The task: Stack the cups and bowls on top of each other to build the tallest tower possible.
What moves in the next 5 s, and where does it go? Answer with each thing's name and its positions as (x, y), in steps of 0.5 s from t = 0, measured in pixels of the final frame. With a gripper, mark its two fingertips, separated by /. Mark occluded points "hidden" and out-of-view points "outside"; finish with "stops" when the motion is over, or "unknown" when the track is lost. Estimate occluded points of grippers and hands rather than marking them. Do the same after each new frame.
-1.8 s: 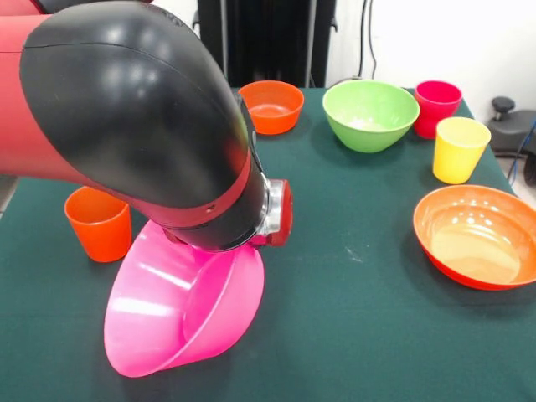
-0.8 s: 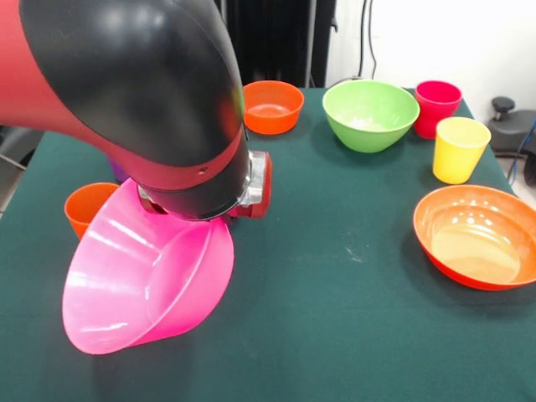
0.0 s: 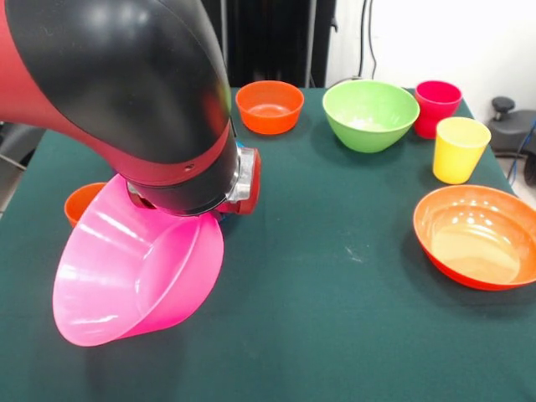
large pink bowl: (137, 255) (137, 255) (125, 250) (113, 252) (101, 262) (103, 257) (104, 256) (97, 260) (105, 262) (143, 253) (199, 244)
gripper: (216, 219)/(216, 219) (219, 219)/(219, 219) (209, 217)/(209, 217) (196, 221)/(196, 221) (187, 231)/(187, 231) (192, 229)/(192, 229) (194, 228)/(194, 228) (186, 233)/(186, 233) (192, 234)/(192, 234) (230, 220)/(230, 220) (276, 203)/(276, 203)

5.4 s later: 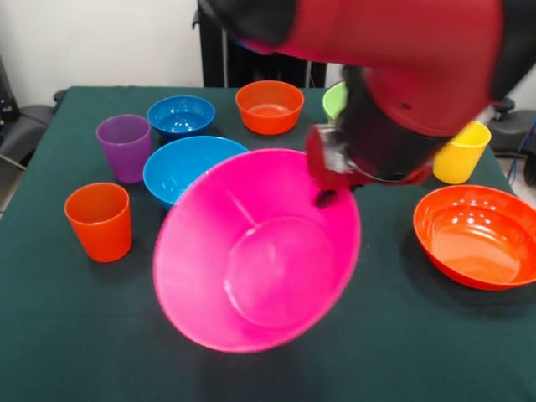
large pink bowl: (256, 250) (303, 277) (285, 290) (258, 297) (240, 301) (218, 308) (214, 310) (214, 310) (220, 310) (226, 308) (228, 305)
gripper: (335, 209)/(335, 209) (392, 237)/(392, 237) (359, 250)/(359, 250) (334, 261)/(334, 261) (323, 265)/(323, 265) (306, 275)/(306, 275) (302, 276)/(302, 276) (303, 276)/(303, 276) (307, 276)/(307, 276) (315, 271)/(315, 271) (312, 269)/(312, 269)

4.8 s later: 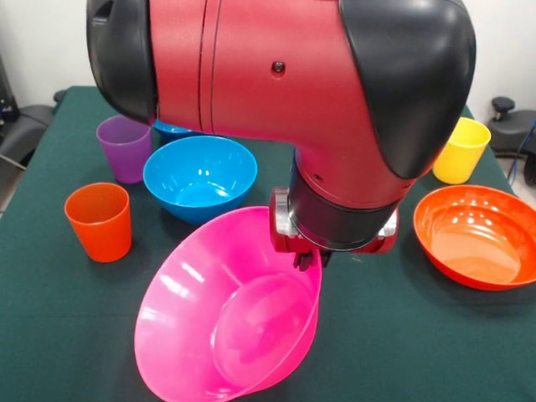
large pink bowl: (229, 307) (228, 305) (236, 304) (242, 305) (246, 310) (244, 310) (238, 308) (239, 304) (235, 301) stops
gripper: (314, 270)/(314, 270) (313, 269)/(313, 269) (318, 268)/(318, 268) (325, 266)/(325, 266) (329, 272)/(329, 272) (325, 273)/(325, 273) (318, 271)/(318, 271) (319, 267)/(319, 267) (313, 264)/(313, 264) stops

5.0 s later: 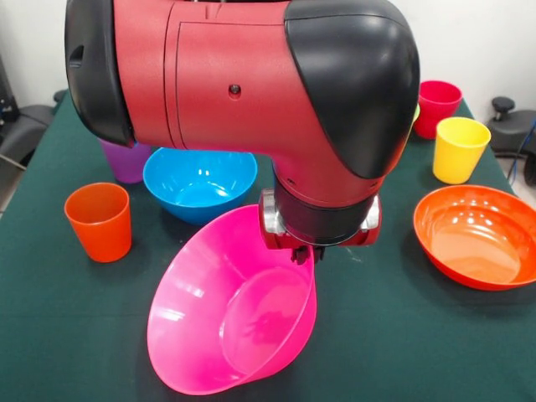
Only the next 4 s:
large pink bowl: (233, 300) (234, 301) (234, 301) (234, 301) (230, 303) (230, 303) (224, 300) (219, 297) (219, 297)

